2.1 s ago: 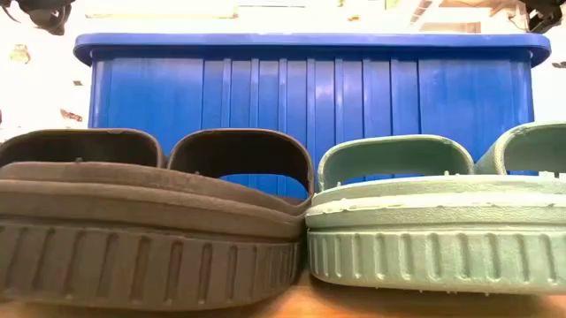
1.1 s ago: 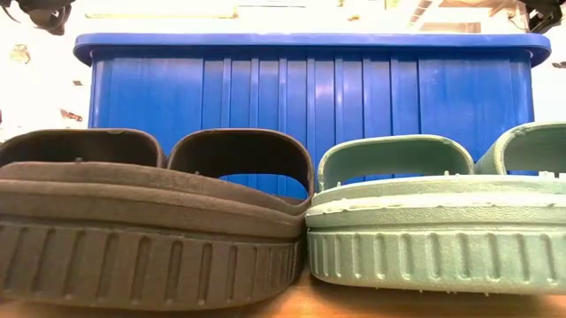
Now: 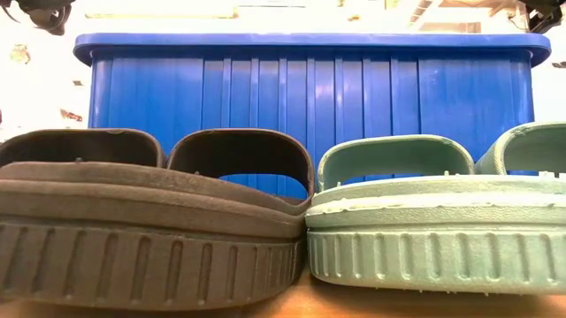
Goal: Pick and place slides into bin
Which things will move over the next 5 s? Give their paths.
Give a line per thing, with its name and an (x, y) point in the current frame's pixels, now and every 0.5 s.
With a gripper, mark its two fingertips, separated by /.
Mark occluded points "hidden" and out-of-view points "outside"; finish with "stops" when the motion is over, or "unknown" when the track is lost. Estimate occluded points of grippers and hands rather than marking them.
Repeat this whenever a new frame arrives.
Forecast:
left gripper: outside outside outside outside (102, 18)/(98, 23) (97, 14)/(92, 38) (98, 16)/(94, 18) outside outside outside outside

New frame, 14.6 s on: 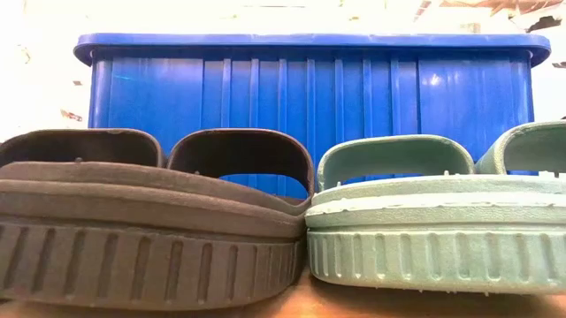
black slide sandal: hidden hidden hidden hidden hidden hidden hidden (212, 1) (254, 10) (226, 19) (200, 25)

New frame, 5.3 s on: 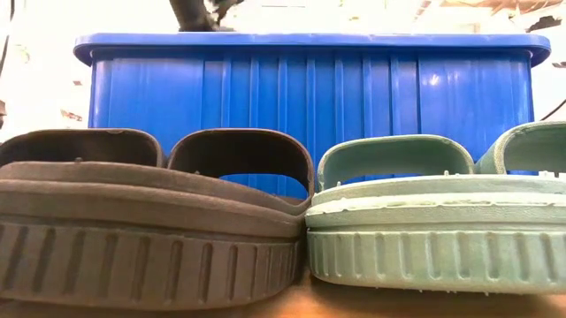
left gripper: (198, 32)/(216, 28) (200, 65)/(218, 58) (200, 84)/(216, 77) (203, 99)/(219, 92) (208, 104)/(224, 97) (211, 102)/(227, 95) (210, 103)/(226, 96) (206, 105)/(222, 98) (204, 105)/(222, 97) (199, 108)/(227, 95) (194, 111)/(232, 91)

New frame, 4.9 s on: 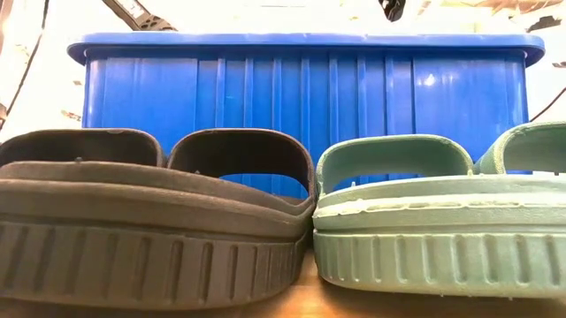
left gripper: (195, 110)/(232, 92) (191, 111)/(235, 89) (189, 85)/(235, 69) (187, 64)/(235, 53) outside outside outside outside outside outside outside

